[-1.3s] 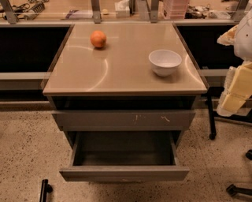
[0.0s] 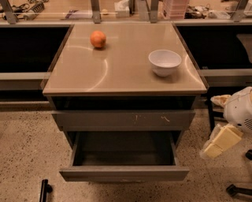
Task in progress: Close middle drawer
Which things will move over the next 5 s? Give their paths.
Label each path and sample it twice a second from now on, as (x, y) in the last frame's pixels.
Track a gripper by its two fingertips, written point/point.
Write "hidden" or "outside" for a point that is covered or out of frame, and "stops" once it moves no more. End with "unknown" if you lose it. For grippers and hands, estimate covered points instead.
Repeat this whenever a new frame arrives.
gray middle drawer: (124, 156) (124, 156) (124, 156) (124, 156) (124, 156) (124, 156) (124, 156) (124, 156) (123, 153) (124, 151) (124, 147)
robot gripper: (212, 99)/(204, 155) (208, 119)/(198, 172) (204, 139)/(192, 189) (195, 155)/(188, 183) (185, 171)/(184, 178) (181, 174)/(180, 178) (168, 181)/(168, 185) (155, 181)/(155, 184) (150, 180)/(150, 183) (152, 170)/(152, 173) (154, 164)/(154, 166)

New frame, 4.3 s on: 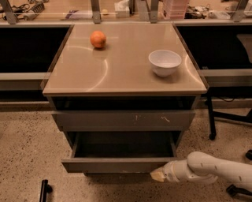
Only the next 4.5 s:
gray middle drawer: (124, 152) (124, 148) (124, 146) (124, 144) stops
robot gripper: (152, 172)/(152, 175) (153, 166)/(153, 168) (155, 159)/(155, 161) (157, 153)/(157, 156) (159, 151)/(159, 154) (159, 150)/(159, 153) (164, 152)/(164, 155) (169, 154)/(168, 156) stops

